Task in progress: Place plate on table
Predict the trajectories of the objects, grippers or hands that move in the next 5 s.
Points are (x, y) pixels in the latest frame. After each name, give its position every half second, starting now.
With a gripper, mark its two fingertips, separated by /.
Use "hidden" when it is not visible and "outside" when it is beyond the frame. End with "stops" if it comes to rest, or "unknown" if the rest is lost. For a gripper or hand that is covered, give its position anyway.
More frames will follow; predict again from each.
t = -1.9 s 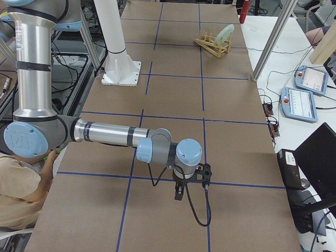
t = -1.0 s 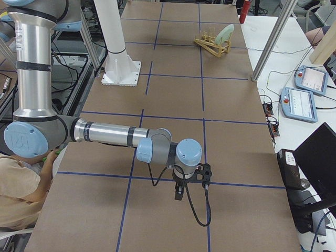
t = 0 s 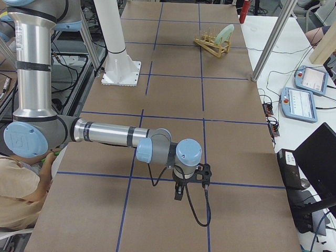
pale green plate: (224, 35) (224, 35) (224, 35) (224, 35) (224, 35) (224, 35) (225, 34) (226, 34) (229, 25) (214, 31) (192, 42)
right gripper: outside outside (223, 27)/(231, 22) (224, 27)/(231, 22) (227, 26)/(232, 23) (229, 26)/(233, 24) (230, 26)/(232, 24) (230, 26)/(232, 24) (232, 16)/(234, 14) (218, 25)/(220, 24) (199, 41)/(201, 40)

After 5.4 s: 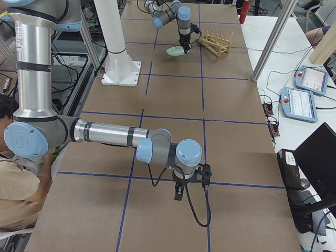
pale green plate: (176, 51) (171, 58) stops
right gripper: (185, 53)/(187, 51) (180, 64)/(184, 61) outside outside outside outside outside outside outside outside outside

